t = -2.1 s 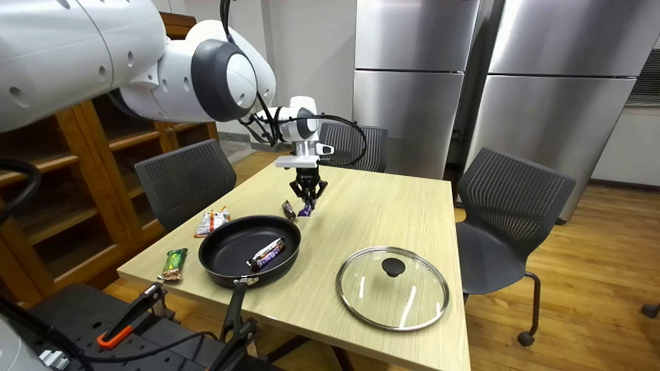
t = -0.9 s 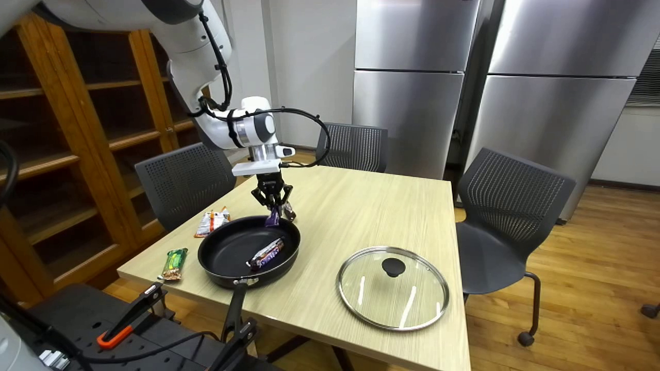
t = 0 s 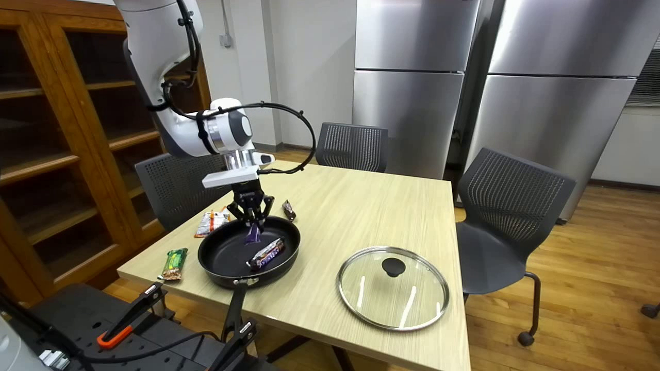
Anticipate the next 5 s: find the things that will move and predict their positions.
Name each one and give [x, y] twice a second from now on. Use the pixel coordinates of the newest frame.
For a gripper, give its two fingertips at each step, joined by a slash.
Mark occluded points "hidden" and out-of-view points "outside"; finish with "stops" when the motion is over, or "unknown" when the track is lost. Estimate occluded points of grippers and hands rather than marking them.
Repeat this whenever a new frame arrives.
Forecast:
gripper: [261, 232]/[256, 233] [260, 234]/[255, 235] [263, 239]/[258, 240] [263, 240]/[257, 241] [270, 232]/[249, 238] [277, 217]/[251, 225] [283, 204]/[258, 212] [290, 196]/[265, 204] [298, 196]/[274, 204] [302, 198]/[278, 207] [302, 200]/[279, 210]

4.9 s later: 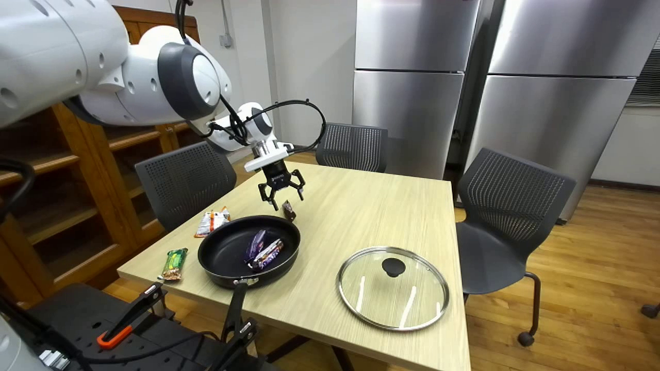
gripper: [302, 200]/[279, 210] [302, 202]/[279, 212] [303, 201]/[280, 211] [303, 203]/[281, 213] [308, 205]/[286, 214] [305, 208]/[283, 217] [304, 212]/[281, 219] [298, 217]/[285, 220] [292, 218]/[286, 220] [291, 216]/[285, 218] [288, 210]/[283, 212]

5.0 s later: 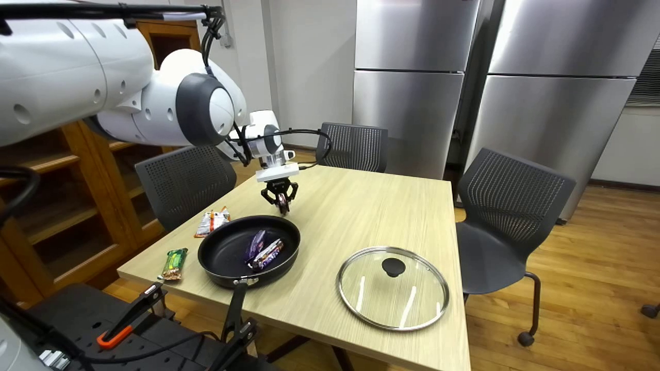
brown candy bar: [283, 204] [280, 197] [276, 199] [273, 200] [267, 202] [260, 208] [250, 218] [242, 228] [238, 240] [236, 247] [238, 247]
gripper: [288, 210]/[283, 212] [286, 204]/[280, 205] [282, 205]/[276, 207] [281, 206]/[275, 208] [275, 207]/[269, 209] [268, 212]/[262, 215] [258, 225]/[252, 228] [247, 233]/[240, 236] [241, 245]/[234, 248] [246, 246]/[229, 252] [249, 234]/[220, 245]

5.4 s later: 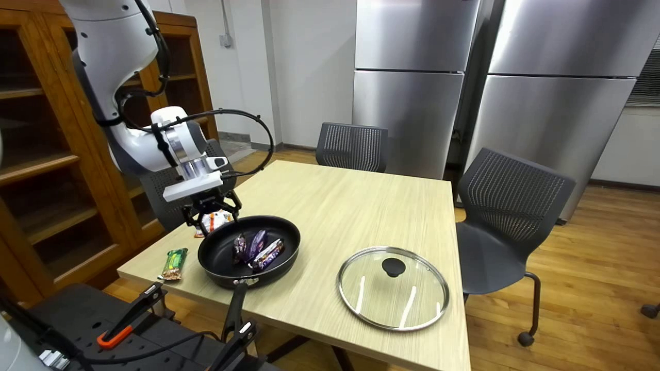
green granola bar: [174, 264] [174, 264] [174, 264] [174, 264] [174, 264] [174, 264] [175, 264] [177, 264] [178, 264] [182, 262] [186, 256]
gripper: [237, 224]/[209, 235] [220, 214]/[191, 225] [200, 213]/[170, 224] [193, 228]/[162, 236] [192, 238]/[160, 247] [200, 243]/[168, 253] [201, 249]/[168, 258] [196, 251]/[163, 260] [188, 256]/[173, 261] [191, 255]/[178, 259] [194, 248]/[180, 252]

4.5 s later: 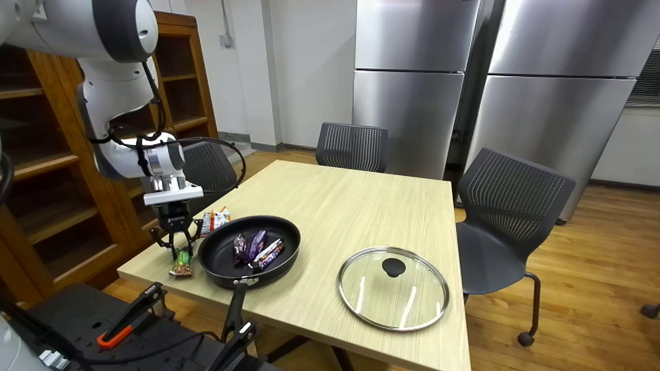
green granola bar: [183, 262] [185, 255] [181, 248] [183, 241] [185, 233] [188, 226] [209, 224] [234, 226] [247, 230] [259, 234] [264, 238]
gripper: [192, 255]/[178, 258] [194, 248]/[180, 251] [190, 241]/[176, 245] [191, 230]/[178, 234] [192, 224]/[179, 228] [195, 220]/[182, 224] [216, 216]/[203, 220] [241, 218]/[229, 222] [262, 222]/[249, 226] [268, 227]/[255, 230] [272, 231]/[260, 234]

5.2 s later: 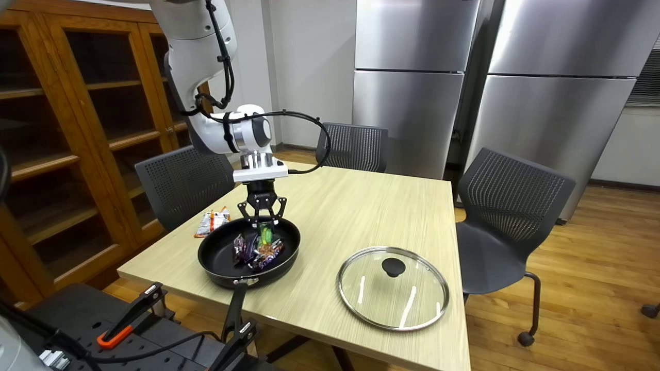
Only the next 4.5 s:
gripper: [274, 233]/[261, 235] [276, 235]/[263, 237] [283, 230]/[255, 235] [284, 228]/[255, 233] [290, 224]/[260, 229] [300, 226]/[269, 230] [312, 232]/[281, 233] [322, 236]/[292, 232] stops

